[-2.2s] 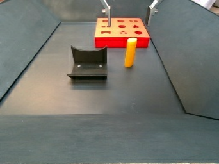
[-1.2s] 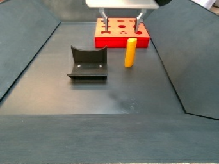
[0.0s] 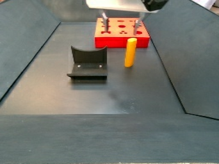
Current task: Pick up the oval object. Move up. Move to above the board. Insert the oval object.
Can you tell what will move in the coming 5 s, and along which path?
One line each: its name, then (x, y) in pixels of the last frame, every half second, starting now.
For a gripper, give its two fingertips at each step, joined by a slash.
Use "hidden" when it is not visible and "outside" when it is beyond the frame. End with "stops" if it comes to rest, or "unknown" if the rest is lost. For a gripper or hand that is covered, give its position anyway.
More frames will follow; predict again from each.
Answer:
yellow oval peg: (131, 52) (131, 52) (131, 52) (131, 52) (130, 52) (130, 52) (131, 51) (131, 41) (127, 26) (124, 13) (122, 3)
gripper: (109, 31)/(133, 34) (111, 33)/(136, 37) (116, 44)/(140, 47) (121, 46)/(145, 49) (127, 46)/(137, 48) (126, 46)/(136, 47) (126, 46)/(137, 47) (128, 34)/(139, 36) (120, 17)/(133, 18) outside outside

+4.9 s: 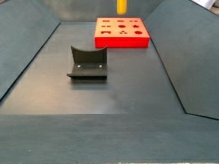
yellow oval peg: (122, 3) hidden hidden hidden hidden (113, 1) (108, 5) (111, 14) (117, 10) (118, 12) (119, 11)
gripper: outside outside outside outside outside outside outside (107, 8)/(115, 8) (113, 4)/(121, 4) (114, 6)/(122, 6) (115, 4)/(123, 4)

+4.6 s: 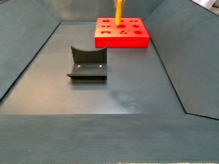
yellow oval peg: (118, 12) (119, 11) (119, 11) (120, 12) (120, 14) (123, 15) (124, 15) (124, 15) (123, 15) (122, 14) (122, 13)
gripper: (114, 6)/(123, 6) (115, 4)/(123, 4) (115, 4)/(123, 4) (115, 6)/(124, 6) (116, 9)/(124, 9) (118, 10)/(126, 9) stops

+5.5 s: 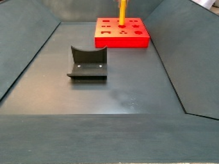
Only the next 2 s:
yellow oval peg: (122, 12) (122, 13) (123, 15) (121, 19) (119, 22)
gripper: (118, 6)/(126, 6) (118, 7)/(126, 6) (119, 9)/(127, 9) (117, 13)/(125, 13) (115, 21)/(122, 21)

